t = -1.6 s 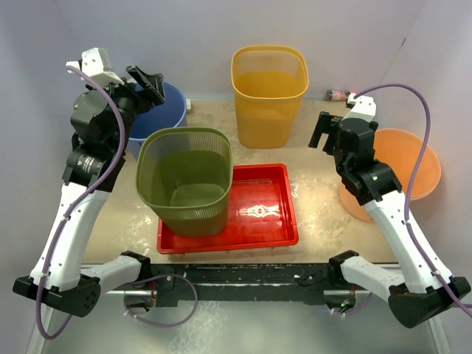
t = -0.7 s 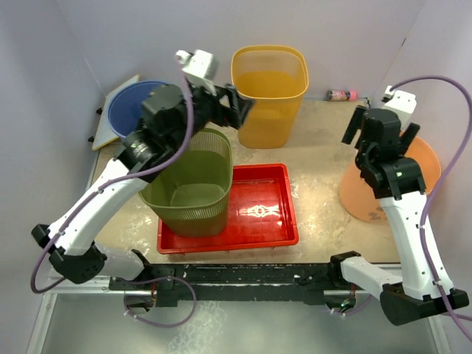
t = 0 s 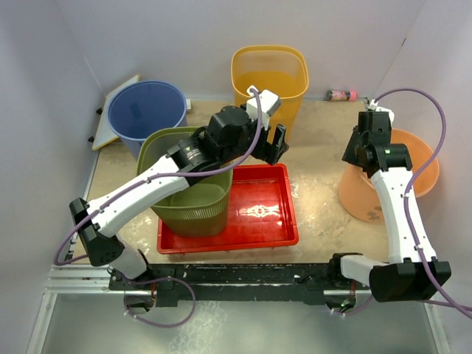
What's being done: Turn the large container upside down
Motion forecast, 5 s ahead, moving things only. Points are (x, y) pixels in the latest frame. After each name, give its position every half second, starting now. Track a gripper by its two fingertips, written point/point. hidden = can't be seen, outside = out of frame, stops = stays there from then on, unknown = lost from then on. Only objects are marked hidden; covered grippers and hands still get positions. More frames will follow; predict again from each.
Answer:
orange bucket: (388, 176) (370, 172) (352, 168) (343, 168) (338, 163) (332, 158) (330, 156) (329, 158) (328, 156) (322, 147) (307, 137)
yellow bin: (268, 96) (268, 96) (268, 96) (268, 96) (268, 96) (268, 96) (268, 96) (268, 96) (268, 96) (261, 93) (241, 84)
robot's left gripper: (266, 132)/(288, 146) (271, 154)/(291, 167) (272, 159)/(292, 171) (273, 157)/(293, 169) (275, 159)/(295, 171) (275, 159)/(296, 170) (275, 159)/(295, 170) (276, 156)/(297, 166) (276, 155)/(296, 166) (282, 152)/(302, 161) (278, 133)/(299, 140)
robot's right gripper: (350, 156)/(359, 159) (337, 138)/(337, 138) (331, 125)/(331, 125) (343, 157)/(345, 159) (329, 181)/(330, 183) (315, 168)/(316, 169) (306, 171)/(307, 172) (310, 180)/(326, 193) (321, 160)/(326, 171) (322, 152)/(323, 152) (302, 141)/(302, 141)

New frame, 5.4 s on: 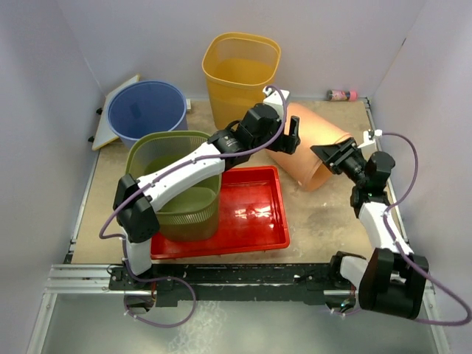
orange bucket: (308, 145) (306, 145) (310, 142) (310, 133) (315, 135) (324, 142) (326, 135) (313, 112) (310, 115) (316, 122) (330, 131)
robot's left gripper: (277, 134)/(299, 141) (268, 124)/(292, 128) (265, 124)/(286, 126) (270, 119)/(292, 122) (274, 130)/(295, 134) (276, 134)/(297, 139) (273, 133)/(295, 140) (269, 129)/(292, 136) (268, 133)/(291, 139) (268, 136)/(290, 142) (268, 137)/(290, 144)
robot's right gripper: (312, 147)/(316, 152) (313, 157)/(315, 160) (316, 143)/(316, 143) (320, 137)/(320, 138) (323, 160)/(323, 160) (325, 163)/(325, 163) (323, 137)/(323, 137) (311, 114)/(311, 114) (312, 145)/(312, 145) (314, 169)/(315, 169) (316, 173)/(316, 175)

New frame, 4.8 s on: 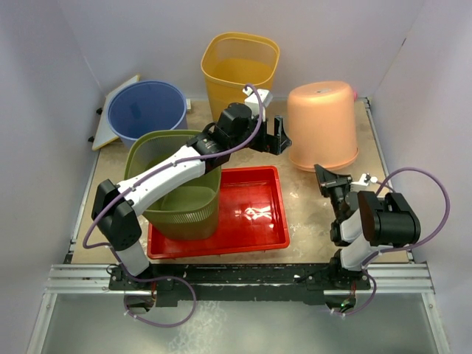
orange bucket: (322, 126) (341, 138) (354, 139) (367, 138) (378, 138) (373, 121) (369, 110) stops
robot's left gripper: (268, 136)/(290, 142) (267, 138)/(290, 145) (267, 139)/(289, 145) (264, 137)/(287, 144) (264, 139)/(286, 147) (259, 134)/(282, 143) (252, 107)/(280, 118) (240, 58)/(271, 66) (248, 84)/(274, 95) (175, 82)/(210, 86) (184, 103)/(218, 106)
robot's right gripper: (316, 170)/(316, 171) (323, 178)/(323, 184) (338, 153)/(337, 162) (344, 160)/(349, 173) (371, 179)/(382, 201) (364, 139)/(376, 156) (350, 134)/(364, 150) (326, 150)/(344, 164) (318, 145)/(339, 155) (275, 87)/(298, 95) (261, 80)/(278, 90)

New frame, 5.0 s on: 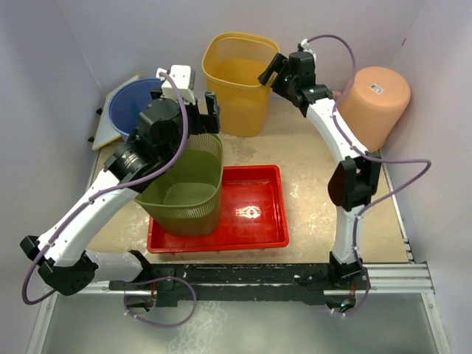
yellow bin: (240, 83) (262, 115) (277, 136) (280, 134) (283, 131) (284, 129) (268, 117) (271, 108) (283, 110) (290, 113) (293, 115)
robot's left gripper: (184, 103)/(218, 106) (190, 103)/(223, 108) (196, 107)/(228, 113) (200, 108)/(231, 115) (204, 107)/(236, 114) (204, 109)/(234, 116) (203, 109)/(234, 115) (202, 109)/(233, 115) (204, 110)/(235, 117) (207, 111)/(237, 118) (208, 112)/(238, 119)
robot's right gripper: (260, 79)/(278, 89) (288, 135)/(302, 143) (310, 145)/(325, 156) (317, 153)/(341, 163) (302, 156)/(324, 158) (295, 143)/(300, 144) (284, 114)/(284, 114) (283, 112)/(283, 112) (304, 131)/(304, 131) (312, 143)/(312, 143) (313, 147)/(313, 148)

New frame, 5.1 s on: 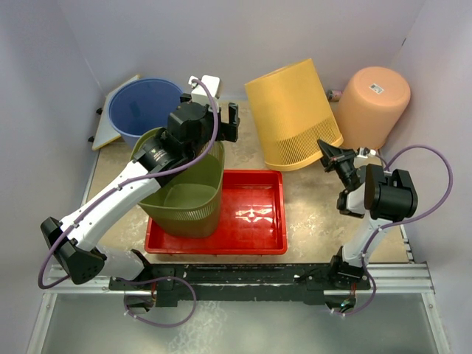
yellow bin: (294, 116) (292, 118) (288, 119) (281, 117) (283, 120) (285, 118) (288, 116) (290, 114) (291, 114) (305, 89) (304, 92)
robot's left gripper: (208, 112)/(238, 119) (209, 112)/(239, 119) (212, 114)/(241, 121) (217, 116)/(246, 123) (231, 120)/(258, 129) (268, 120)/(293, 130) (287, 62)/(314, 73) (261, 108)/(286, 118) (220, 80)/(251, 90) (195, 100)/(227, 105) (188, 107)/(220, 112)
robot's right gripper: (314, 149)/(314, 149) (315, 152)/(314, 153) (311, 164)/(310, 167) (304, 154)/(301, 163) (308, 161)/(311, 175) (321, 172)/(338, 184) (311, 164)/(332, 171) (276, 162)/(299, 162) (252, 149)/(276, 146) (263, 109)/(287, 111) (267, 118)/(292, 119)

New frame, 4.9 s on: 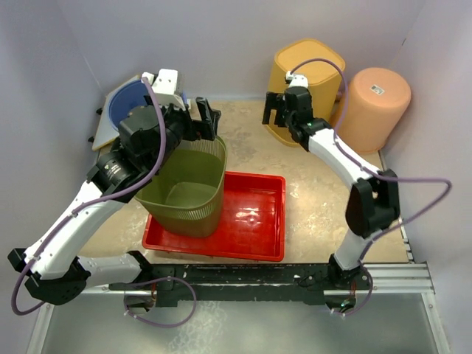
blue bucket: (150, 122) (150, 122) (150, 122) (150, 122) (150, 122) (150, 122) (152, 123) (200, 129) (241, 147) (268, 168) (295, 189)
green basket: (179, 181) (179, 181) (179, 181) (123, 187) (93, 188) (77, 188) stops
red tray: (216, 215) (216, 215) (216, 215) (163, 216) (139, 217) (128, 217) stops
robot's left gripper: (186, 106)/(219, 111) (190, 112)/(222, 119) (189, 121)/(221, 128) (195, 108)/(227, 115) (198, 104)/(231, 110) (176, 101)/(206, 100) (186, 108)/(194, 108) (228, 113)/(229, 113) (267, 121)/(268, 121) (287, 141)/(288, 141) (275, 159)/(284, 156)
robot's right gripper: (266, 114)/(291, 115) (281, 165)/(307, 163) (269, 209)/(292, 208) (212, 216)/(231, 211) (200, 199)/(219, 193) (263, 177)/(289, 177) (279, 175)/(307, 175) (297, 161)/(327, 162) (336, 141)/(371, 149) (340, 130)/(375, 139) (318, 140)/(351, 144)

